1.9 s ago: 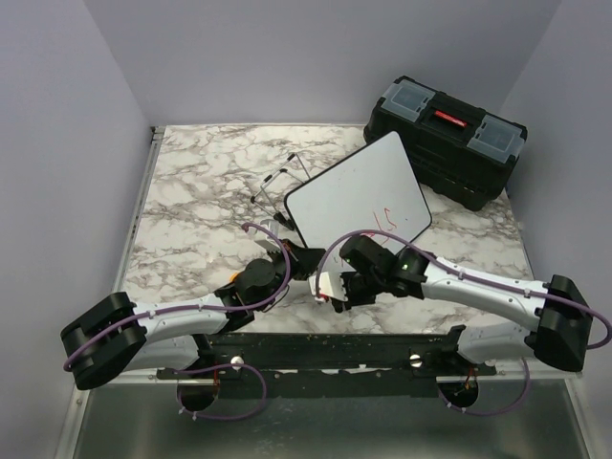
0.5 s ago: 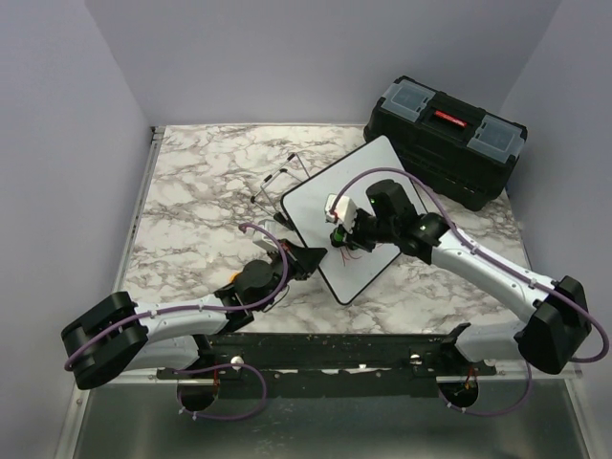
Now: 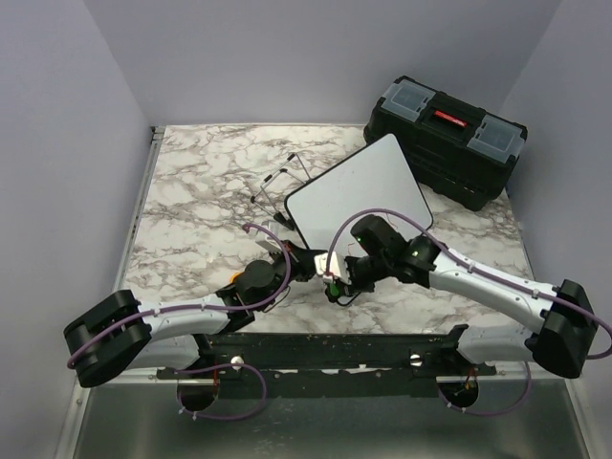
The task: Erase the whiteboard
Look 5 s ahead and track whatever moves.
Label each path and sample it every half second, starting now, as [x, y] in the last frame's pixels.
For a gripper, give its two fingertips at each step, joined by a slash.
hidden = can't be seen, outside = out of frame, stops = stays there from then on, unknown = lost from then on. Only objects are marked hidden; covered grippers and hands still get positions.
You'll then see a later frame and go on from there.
black-framed whiteboard: [361, 217] [361, 218] [362, 217] [366, 221] [363, 220] [366, 221] [378, 212] [384, 205] [378, 199] [369, 206] [368, 208]
green and black eraser: [333, 291] [342, 276] [336, 271] [345, 291] [340, 258] [350, 282] [369, 232] [359, 263] [362, 236] [358, 225] [356, 267]
robot's left gripper: [327, 250]/[327, 250] [328, 251]/[329, 251] [328, 250]/[328, 250] [331, 253]/[331, 253] [330, 249]/[330, 249] [332, 249]/[332, 249] [342, 236]/[342, 236] [347, 221]/[347, 221] [342, 221]/[342, 221] [338, 235]/[338, 235] [338, 240]/[338, 240]
robot's right gripper: [338, 289]/[338, 287] [346, 278]/[345, 276] [340, 267]/[341, 265] [348, 291]/[347, 289] [343, 258]/[343, 256] [353, 281]/[352, 279] [372, 231]/[372, 228] [360, 261]/[360, 259] [362, 238]/[363, 236] [358, 225]/[360, 223] [356, 268]/[357, 266]

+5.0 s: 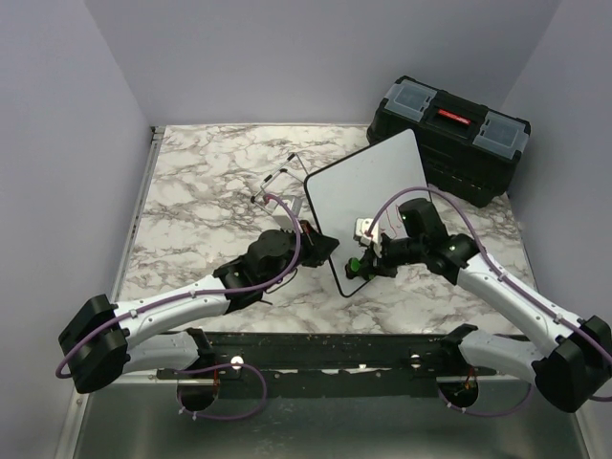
green and black eraser: [356, 268] [353, 258] [351, 249] [367, 265] [364, 215] [361, 261] [369, 236] [362, 260] [372, 255] [370, 240] [359, 257]
robot's right gripper: [356, 268]/[357, 266] [363, 244]/[363, 242] [353, 248]/[353, 246] [369, 266]/[369, 264] [365, 217]/[366, 215] [363, 265]/[363, 263] [370, 233]/[371, 231] [363, 265]/[363, 263] [372, 258]/[373, 256] [372, 240]/[373, 239] [361, 259]/[362, 257]

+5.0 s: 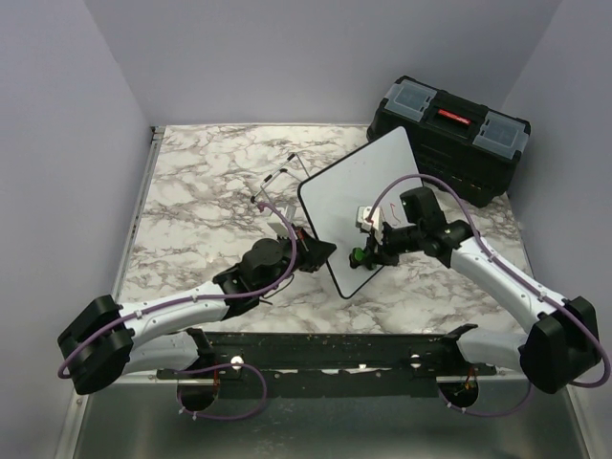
green and black eraser: [359, 257] [371, 246] [360, 253] [359, 250] [359, 248] [364, 251] [373, 228] [373, 237] [369, 242] [377, 241] [370, 240]
robot's right gripper: [361, 259]/[361, 257] [370, 240]/[371, 238] [361, 248]/[362, 246] [375, 239]/[376, 237] [357, 231]/[358, 229] [373, 240]/[374, 238] [361, 223]/[362, 221] [380, 247]/[380, 245] [365, 236]/[365, 235] [380, 258]/[380, 257] [363, 224]/[364, 222]

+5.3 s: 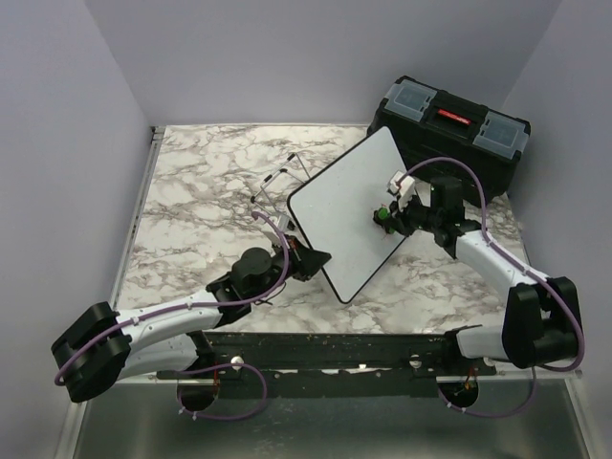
green and black eraser: [383, 218] [371, 216] [383, 233] [381, 226] [381, 236] [391, 243] [398, 238] [399, 246] [402, 250] [402, 245] [400, 241]
robot's right gripper: [382, 220]/[383, 218] [368, 228]/[369, 227] [388, 226]/[389, 225] [374, 239]/[375, 237] [389, 228]/[390, 226] [385, 251]/[386, 250] [392, 239]/[393, 237] [383, 239]/[384, 238] [406, 251]/[407, 249] [385, 247]/[386, 246] [386, 239]/[387, 238]

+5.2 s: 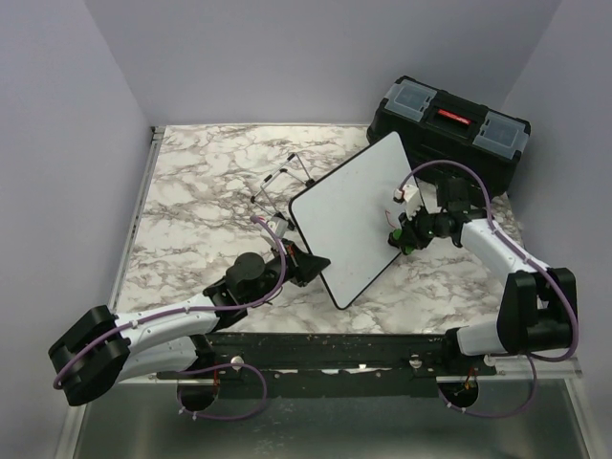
green and black eraser: [399, 239] [382, 244] [362, 248] [360, 253] [383, 251] [406, 232] [394, 228] [406, 230] [422, 230] [386, 227] [411, 216]
robot's right gripper: [398, 241]/[399, 240] [366, 257]/[367, 256] [373, 230]/[375, 228] [343, 286]/[343, 284] [391, 242]/[392, 241] [398, 240]/[399, 239] [408, 224]/[410, 224] [393, 234]/[394, 233] [415, 231]/[416, 230] [391, 225]/[392, 224] [399, 215]/[401, 214]

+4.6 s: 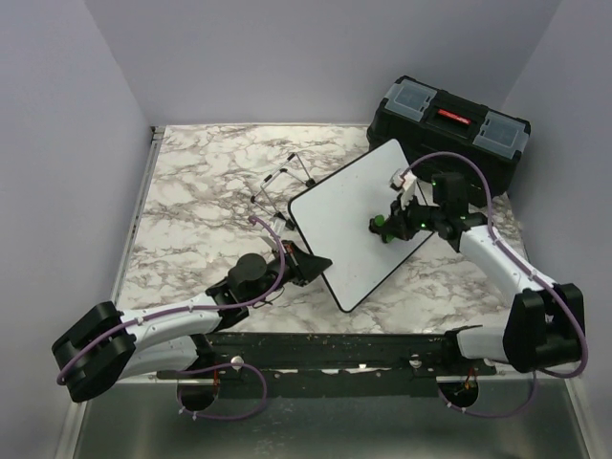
green and black eraser: [380, 227] [416, 214] [384, 228] [352, 235] [343, 231] [354, 215] [397, 180] [313, 234] [380, 181] [311, 221] [380, 223]
robot's right gripper: [380, 227]/[381, 226] [413, 214]/[415, 214] [385, 221]/[386, 220] [391, 220]/[392, 219] [400, 209]/[401, 209] [340, 220]/[341, 218] [393, 180]/[394, 180] [314, 234]/[314, 232] [383, 177]/[384, 176] [313, 221]/[314, 219] [380, 206]/[382, 205]

